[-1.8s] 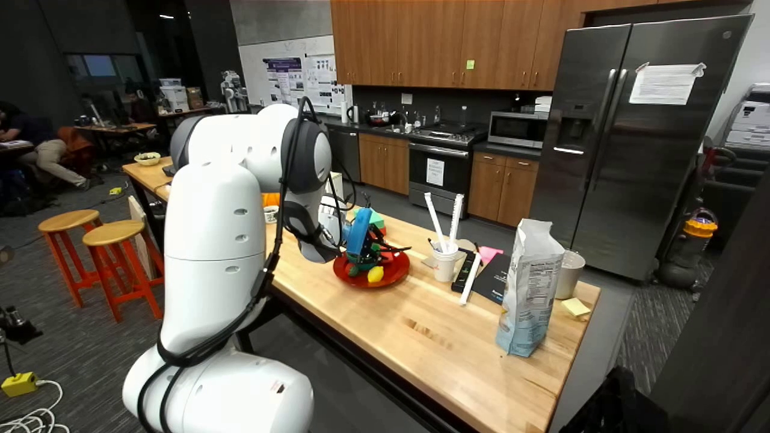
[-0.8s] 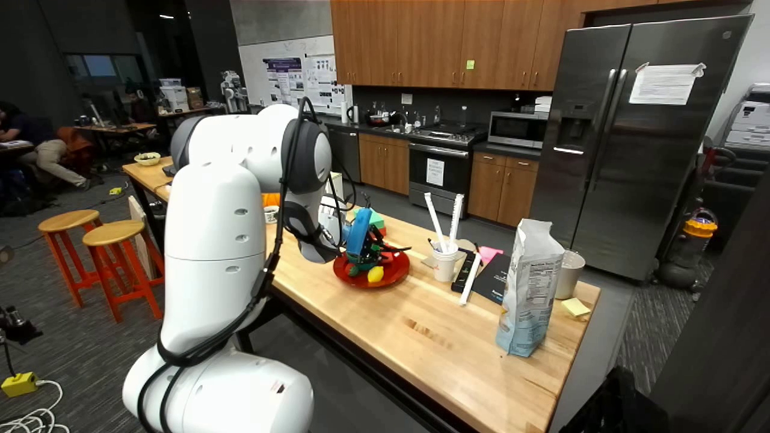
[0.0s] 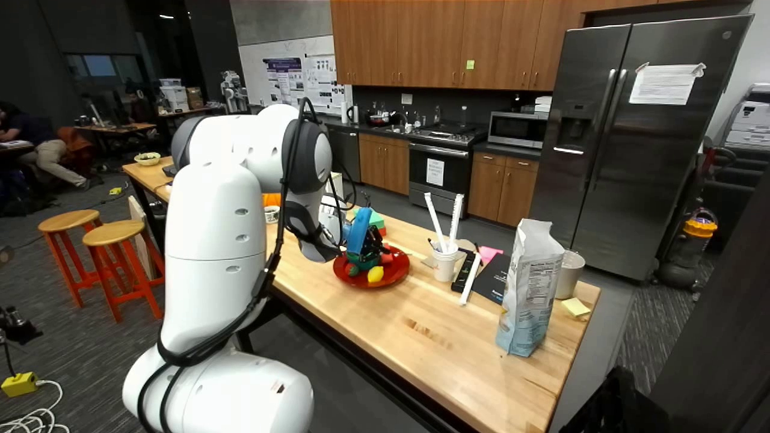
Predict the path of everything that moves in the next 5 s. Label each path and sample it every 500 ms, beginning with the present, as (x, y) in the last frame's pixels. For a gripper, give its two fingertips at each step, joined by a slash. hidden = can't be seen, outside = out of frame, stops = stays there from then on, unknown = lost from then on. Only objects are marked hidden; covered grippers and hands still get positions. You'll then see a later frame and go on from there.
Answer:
gripper: (389, 250)/(389, 251) (392, 250)/(392, 251) (393, 250)/(393, 251) (387, 252)/(387, 253) (386, 257)/(386, 258) (389, 261)/(388, 262) (389, 261)/(388, 262) (389, 259)/(385, 265) (390, 259)/(384, 266) (390, 259)/(384, 266) (388, 258)/(378, 270)

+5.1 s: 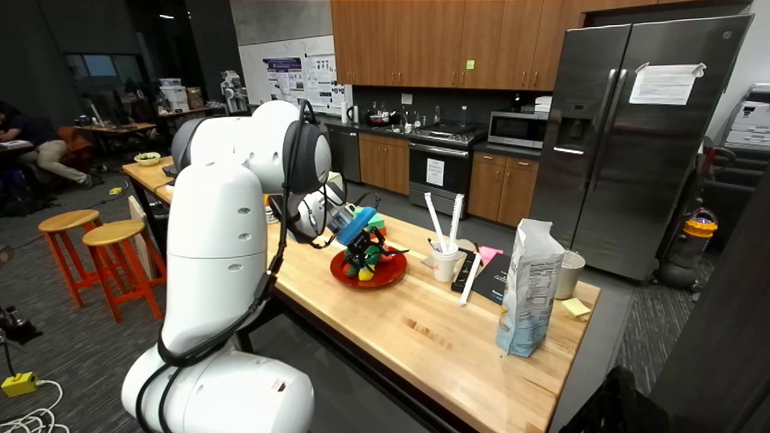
gripper: (388, 255)/(375, 270) (388, 252)/(371, 271) (390, 251)/(373, 271) (390, 251)/(373, 271) (389, 251)/(373, 271) (388, 251)/(372, 272) (389, 248)/(375, 269) (387, 245)/(374, 266) (402, 232)/(395, 257) stops

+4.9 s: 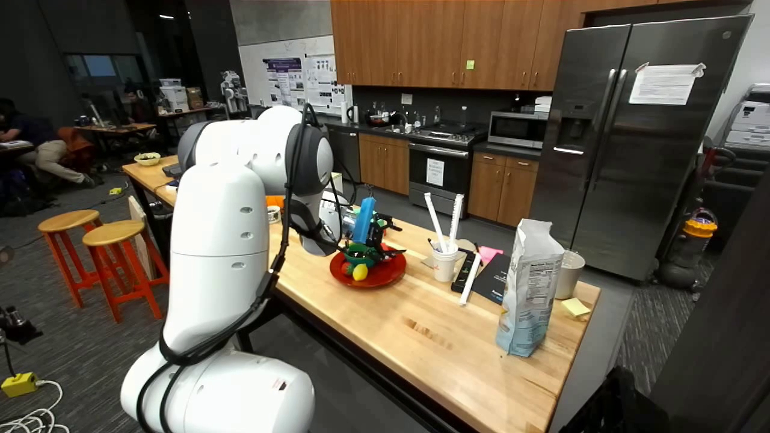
gripper: (401, 230)/(396, 254) (398, 232)/(393, 255) (393, 242)/(389, 255) (390, 250)/(389, 251) (390, 250)/(389, 252) (393, 251)/(393, 252) (392, 250)/(391, 252) (391, 251)/(391, 252) (384, 250)/(384, 251) (370, 240)/(370, 241) (370, 238)/(370, 240)

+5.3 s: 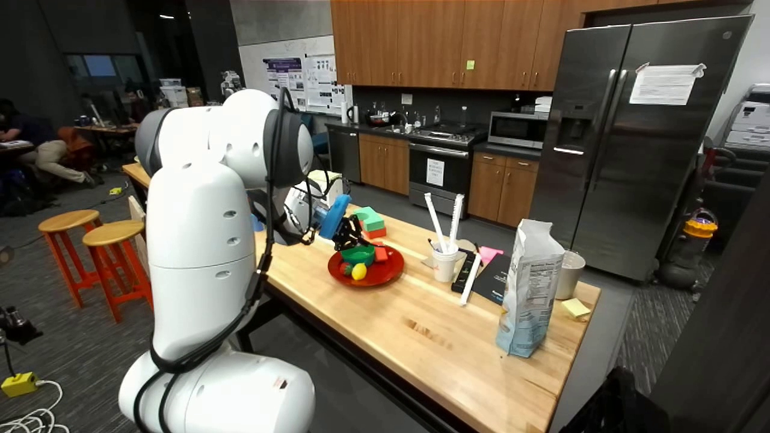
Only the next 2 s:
gripper: (368, 243)/(368, 244) (362, 251)/(361, 252) (355, 259)/(354, 260) (343, 262)/(342, 263) (338, 262)/(337, 262)

